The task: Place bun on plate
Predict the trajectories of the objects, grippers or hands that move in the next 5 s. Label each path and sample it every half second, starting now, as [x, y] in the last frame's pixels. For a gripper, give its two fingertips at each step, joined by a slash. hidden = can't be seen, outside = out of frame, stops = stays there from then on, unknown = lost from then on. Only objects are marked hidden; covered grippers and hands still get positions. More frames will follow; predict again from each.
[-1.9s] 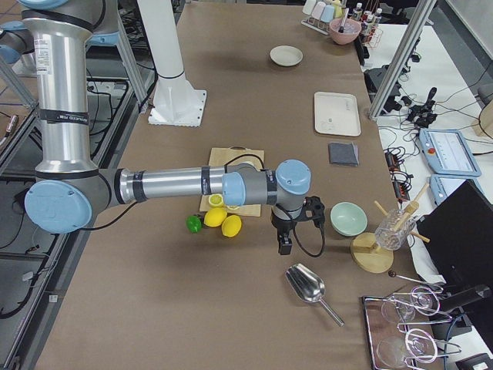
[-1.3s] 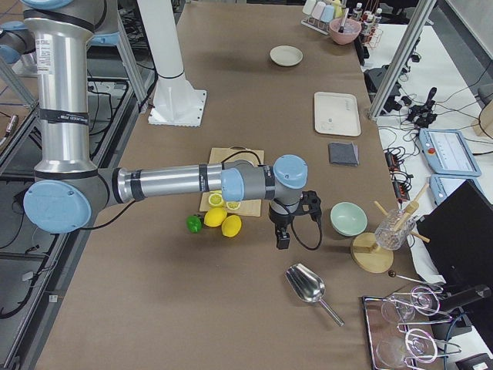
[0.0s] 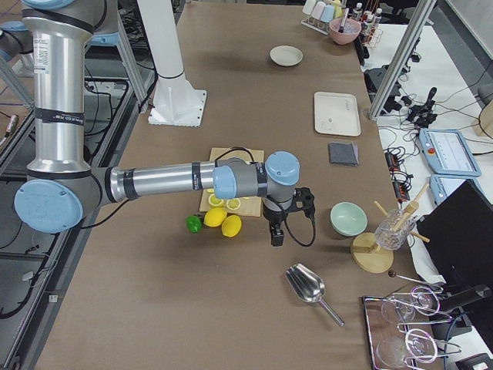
round cream plate: [286, 55] [286, 55] [286, 55] [286, 55] [286, 55] [286, 55] [286, 55] [288, 59] [289, 68] [282, 87] [274, 105]
robot's left gripper: outside/[263, 2] outside/[263, 2] outside/[265, 3] [273, 8]/[273, 15] [282, 30]/[281, 36] [282, 43]/[281, 49] [282, 50]/[282, 51] [284, 50]/[284, 50] [284, 56]/[284, 57] [275, 82]/[275, 82] [266, 96]/[266, 97]
robot's right gripper: [270, 218]/[274, 243] [268, 217]/[273, 242] [266, 216]/[270, 240] [265, 215]/[270, 239] [264, 214]/[268, 238] [264, 211]/[268, 236] [264, 211]/[268, 236] [268, 205]/[274, 229] [266, 178]/[272, 199] [257, 154]/[260, 173] [247, 151]/[251, 168]

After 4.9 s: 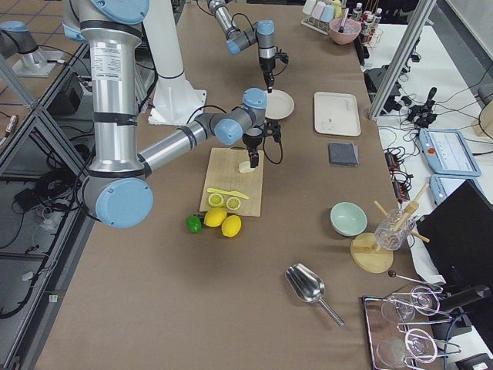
pale bun: [246, 167] [246, 167] [246, 167] [247, 165] [251, 156] [255, 147] [259, 136] [268, 115] [273, 106] [272, 108] [272, 110]
robot's left gripper: [267, 94]/[267, 94] [263, 99]/[263, 100] [262, 99]/[263, 101] [261, 94]/[265, 100] [261, 93]/[265, 99] [262, 91]/[267, 97] [272, 76]/[276, 81] [278, 58]/[279, 64] [279, 49]/[279, 55] stops
robot's right gripper: [249, 151]/[253, 167] [246, 154]/[250, 170] [246, 158]/[250, 172] [245, 163]/[248, 174] [244, 166]/[246, 172] [248, 158]/[249, 162] [258, 131]/[259, 135] [267, 106]/[268, 110] [272, 106]/[272, 109] [271, 109]/[271, 113] [270, 106]/[270, 115]

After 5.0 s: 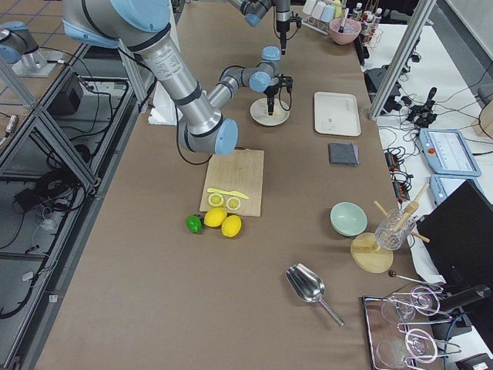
robot's left gripper: [280, 49]/[280, 56] [284, 39]/[283, 46] [287, 12]/[285, 19] outside/[272, 6] outside/[269, 6] outside/[270, 5] outside/[271, 5] outside/[272, 4] outside/[271, 4] outside/[269, 4] [270, 1]/[267, 6]
robot's right gripper: [270, 106]/[270, 115] [275, 109]/[275, 122] [285, 150]/[291, 167] [284, 205]/[295, 226] [272, 225]/[282, 249] [266, 227]/[274, 251] [262, 231]/[270, 256] [261, 234]/[268, 259] stops

